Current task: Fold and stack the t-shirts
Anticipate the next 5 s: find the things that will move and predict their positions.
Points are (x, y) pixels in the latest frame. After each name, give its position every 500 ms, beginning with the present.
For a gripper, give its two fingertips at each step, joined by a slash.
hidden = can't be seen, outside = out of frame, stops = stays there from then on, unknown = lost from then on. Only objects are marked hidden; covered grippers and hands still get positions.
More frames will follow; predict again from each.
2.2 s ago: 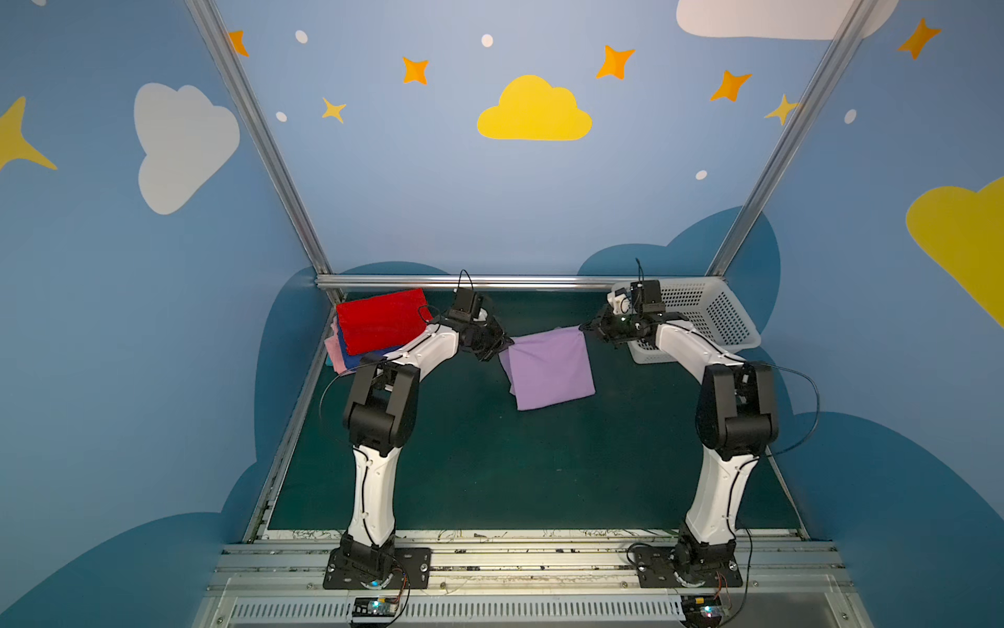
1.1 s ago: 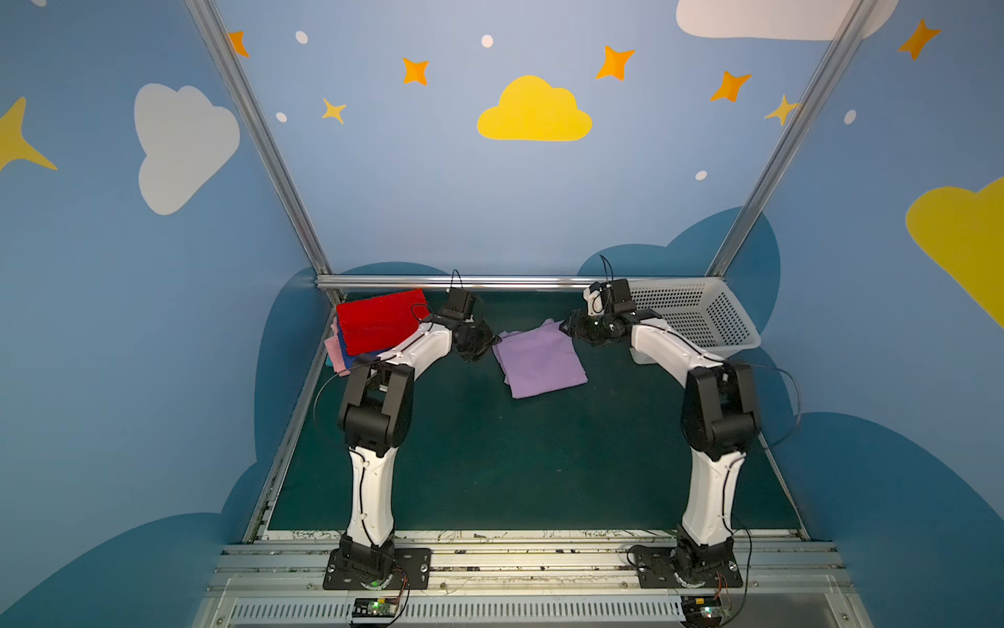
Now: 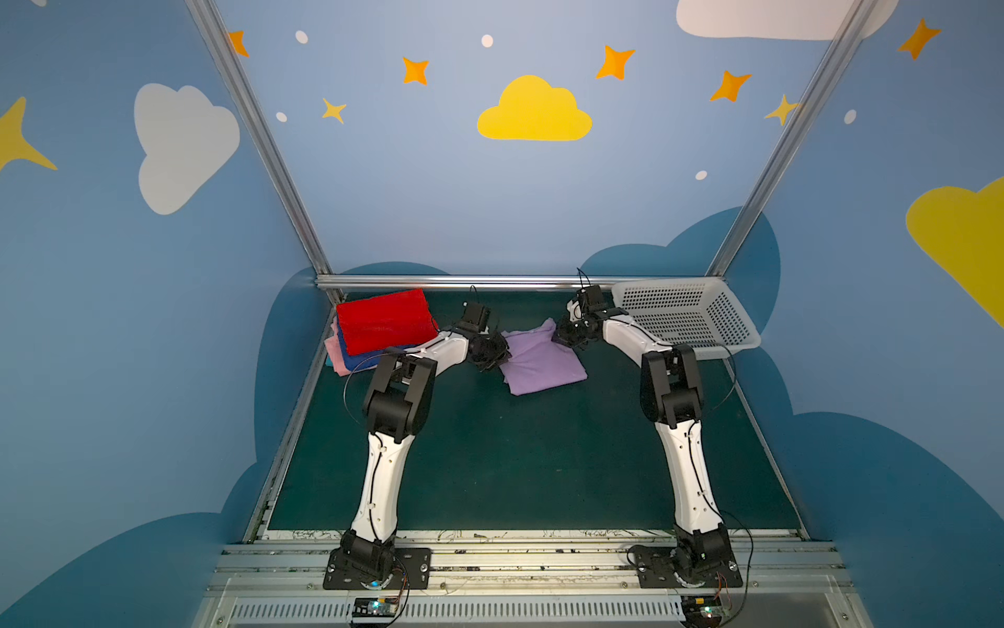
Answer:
purple t-shirt: (543, 360) (544, 392) (549, 429) (549, 429) (550, 428) (551, 427) (552, 423) (556, 411) (557, 403) (558, 400) (554, 390)
left gripper: (510, 353)/(507, 360) (517, 377)/(514, 384) (518, 407)/(515, 413) (515, 391)/(511, 396) (517, 388)/(514, 393) (519, 385)/(516, 389) (516, 384)/(513, 389) (515, 381)/(513, 386) (518, 378)/(516, 383) (516, 373)/(515, 377) (510, 361)/(508, 365)
right gripper: (555, 334)/(559, 341) (568, 371)/(571, 377) (585, 402)/(587, 408) (580, 392)/(582, 397) (583, 391)/(585, 395) (588, 386)/(590, 391) (588, 387)/(590, 392) (598, 379)/(600, 384) (606, 383)/(608, 388) (604, 374)/(606, 379) (589, 349)/(591, 354)

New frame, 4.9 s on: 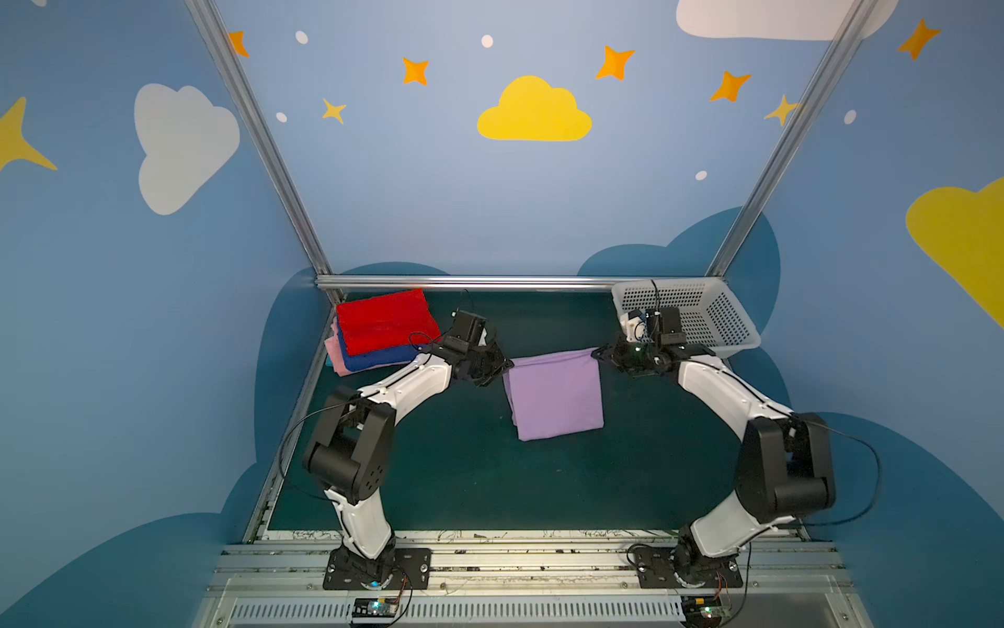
purple t-shirt: (555, 392) (550, 381) (549, 380) (549, 380) (549, 380) (548, 381) (546, 383) (548, 381) (545, 370) (522, 349) (489, 330)
left gripper: (511, 363)/(510, 367) (504, 355)/(502, 361) (500, 357)/(497, 365) (517, 353)/(511, 364) (522, 396)/(518, 403) (518, 389)/(514, 396) (514, 383)/(511, 388) (516, 394)/(513, 401) (516, 375)/(513, 381) (496, 338)/(493, 342) (470, 310)/(467, 315)
right gripper: (593, 352)/(595, 356) (576, 340)/(577, 345) (568, 340)/(569, 345) (589, 337)/(592, 348) (580, 399)/(584, 405) (583, 387)/(585, 397) (585, 376)/(586, 389) (598, 382)/(600, 397) (620, 392)/(620, 409) (634, 408)/(631, 427) (628, 407)/(624, 425)

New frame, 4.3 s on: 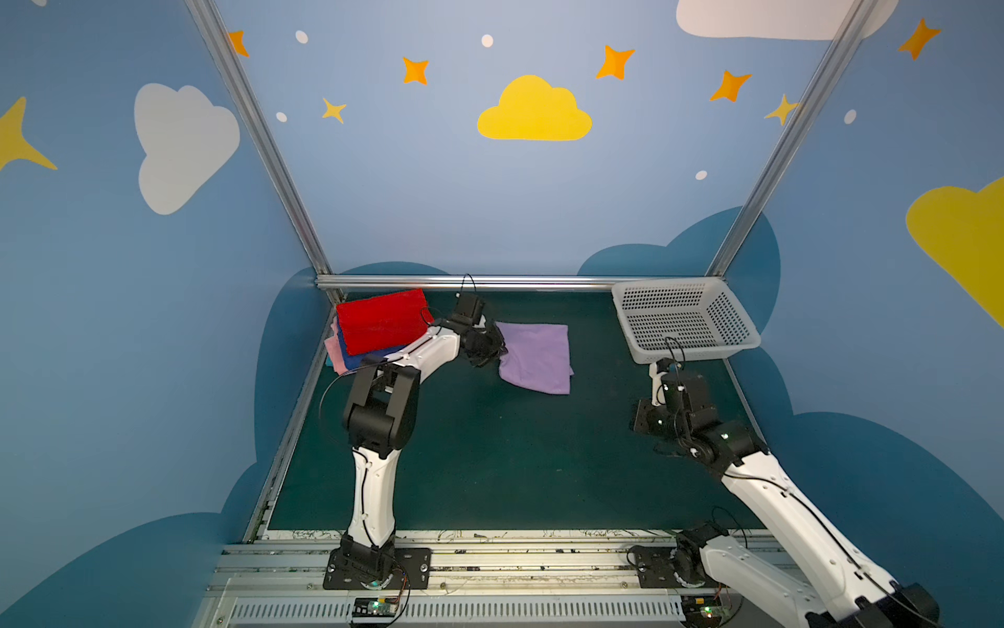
purple t-shirt: (535, 356) (502, 338) (470, 319) (438, 305) (419, 307) (398, 314) (389, 316) stops
left gripper: (507, 349)/(504, 353) (481, 321)/(478, 326) (455, 294)/(452, 299) (420, 278)/(417, 283) (392, 286)/(389, 291) (365, 307)/(362, 312) (353, 316)/(350, 321) (356, 314)/(352, 321) (359, 315)/(354, 324) (362, 315)/(356, 326) (369, 336)/(376, 355)
right gripper: (637, 408)/(634, 427) (630, 408)/(627, 426) (624, 407)/(619, 425) (615, 402)/(610, 419) (609, 397)/(605, 414) (609, 397)/(604, 414) (609, 396)/(605, 414) (611, 394)/(607, 412) (614, 391)/(611, 409) (617, 387)/(616, 406) (653, 379)/(648, 406)

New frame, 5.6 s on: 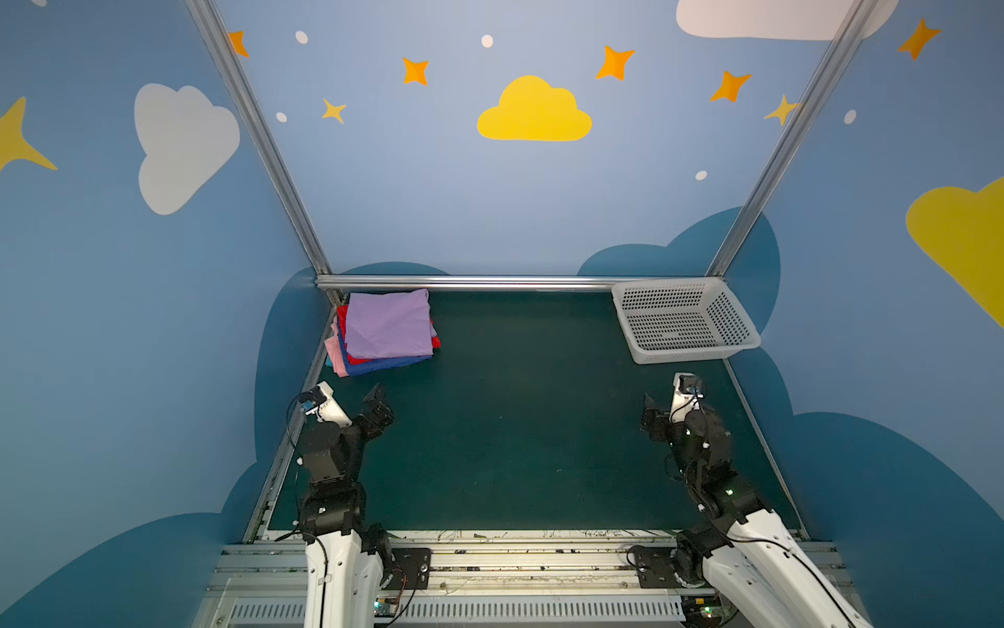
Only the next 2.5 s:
left gripper: (378, 386)/(392, 413) (378, 410)/(394, 436) (381, 385)/(392, 406) (386, 385)/(397, 405) (389, 396)/(401, 420) (413, 381)/(420, 403)
right gripper: (648, 397)/(643, 424) (642, 410)/(638, 432) (639, 389)/(636, 408) (635, 381)/(634, 400) stops

